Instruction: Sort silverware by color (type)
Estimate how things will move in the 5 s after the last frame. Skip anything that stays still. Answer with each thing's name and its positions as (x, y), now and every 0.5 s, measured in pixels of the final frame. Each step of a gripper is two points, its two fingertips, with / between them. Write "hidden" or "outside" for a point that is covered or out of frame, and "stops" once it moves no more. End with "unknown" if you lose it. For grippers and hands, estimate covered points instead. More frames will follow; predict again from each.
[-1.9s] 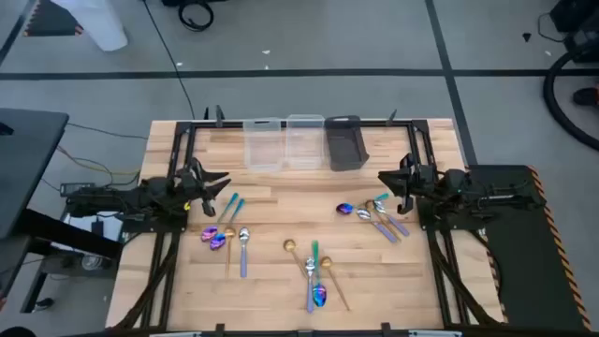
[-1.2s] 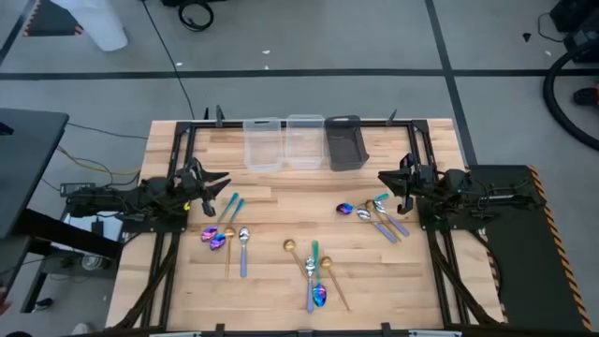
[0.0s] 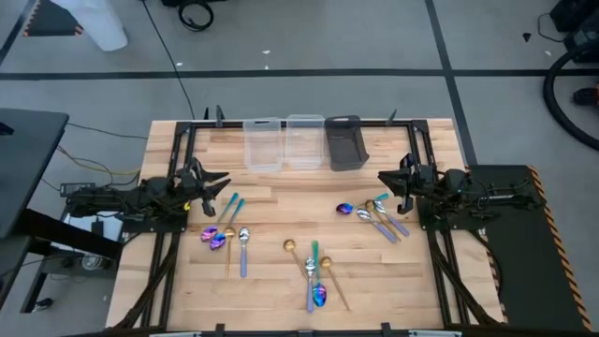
robot's right gripper: (378, 175)/(378, 172) (379, 173)/(380, 170) (390, 157)/(390, 155) (378, 160)/(379, 158) (357, 183)/(358, 181) (377, 207)/(379, 205) (382, 217)/(387, 212) (386, 220)/(392, 215) (391, 219)/(397, 213) (392, 218)/(398, 213) (391, 222)/(395, 217)

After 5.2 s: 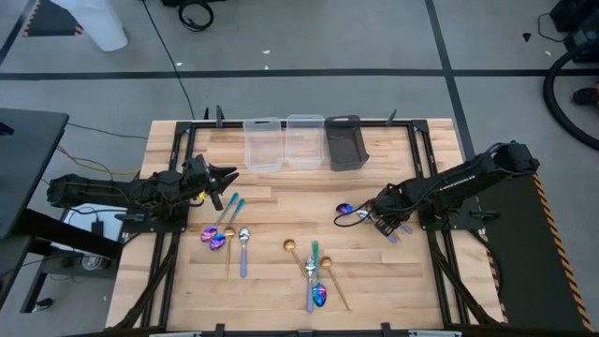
silver spoon with lavender handle: (394, 217) (390, 215) (384, 210) (373, 196) (357, 171) (348, 147) (345, 137) (345, 138) (345, 142) (345, 146) (343, 147)
robot's right gripper: (392, 223)/(397, 218) (393, 221)/(395, 220) (381, 212)/(383, 210) (374, 197)/(376, 196) (352, 169)/(354, 167) (345, 148)/(347, 146) (344, 138)/(346, 136) (344, 140)/(346, 139) (346, 146)/(348, 144) (346, 150)/(348, 149) (344, 152)/(349, 149)

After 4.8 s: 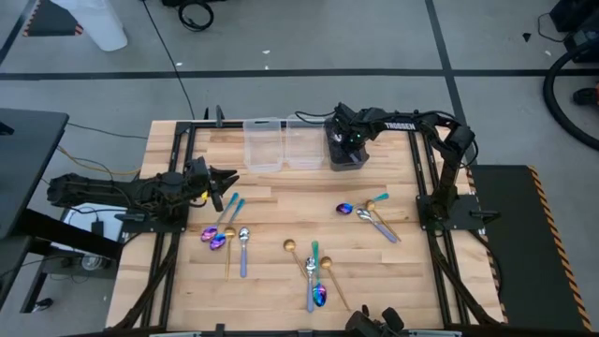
robot's right gripper: (345, 152)/(348, 149) (343, 149)/(347, 147) (344, 140)/(349, 136) (347, 141)/(352, 138) (354, 149)/(359, 146) (368, 164)/(373, 160) (369, 178)/(374, 174) (368, 202)/(373, 198) (373, 218)/(378, 214) (375, 225)/(379, 221) (375, 228)/(378, 224)

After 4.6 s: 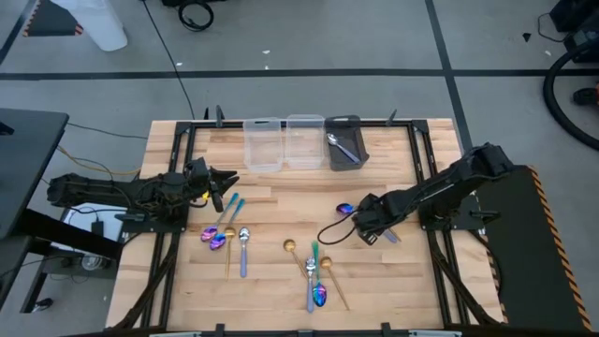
silver spoon with lavender handle: (376, 225) (377, 226) (377, 227) (369, 226) (361, 225) (353, 224) (343, 223) (334, 219) (329, 209) (330, 186) (332, 159)
robot's right gripper: (375, 226)/(380, 221) (375, 229)/(378, 225) (375, 229)/(377, 227) (371, 226)/(373, 224) (361, 227)/(363, 225) (352, 227)/(354, 226) (342, 225)/(343, 224) (331, 220)/(333, 219) (326, 208)/(327, 207) (328, 184)/(328, 183) (330, 157)/(331, 156)

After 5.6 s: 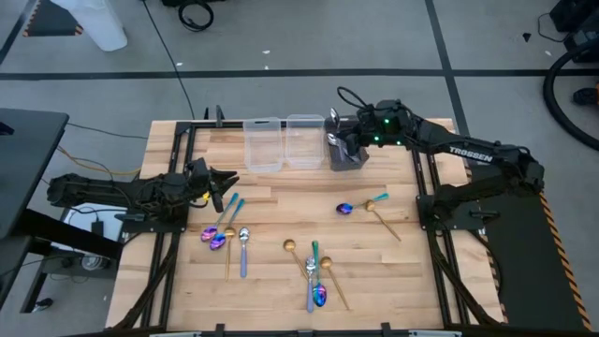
silver spoon with lavender handle: (338, 135) (332, 130) (335, 126) (342, 131) (345, 139) (349, 147) stops
robot's right gripper: (336, 135)/(338, 134) (330, 130)/(332, 129) (334, 126)/(336, 124) (341, 132)/(343, 131) (345, 140)/(347, 139) (348, 148)/(350, 146) (347, 151)/(350, 148) (344, 151)/(349, 148) (340, 143)/(345, 139) (328, 143)/(332, 139) (319, 149)/(324, 144)

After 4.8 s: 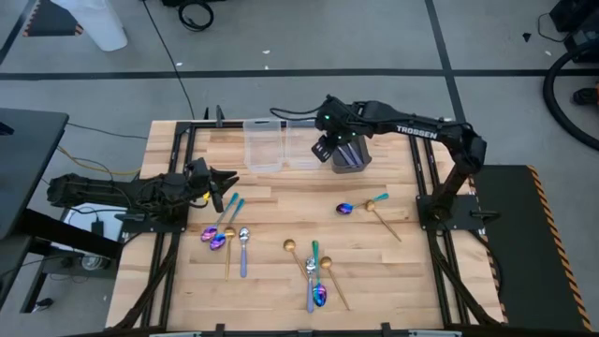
robot's right gripper: (320, 146)/(325, 142) (319, 155)/(324, 149) (329, 158)/(334, 152) (341, 156)/(345, 151) (354, 156)/(359, 150) (367, 159)/(372, 154) (375, 164)/(380, 159) (377, 183)/(382, 177) (375, 197)/(379, 193) (374, 206)/(378, 202) (374, 210)/(379, 206)

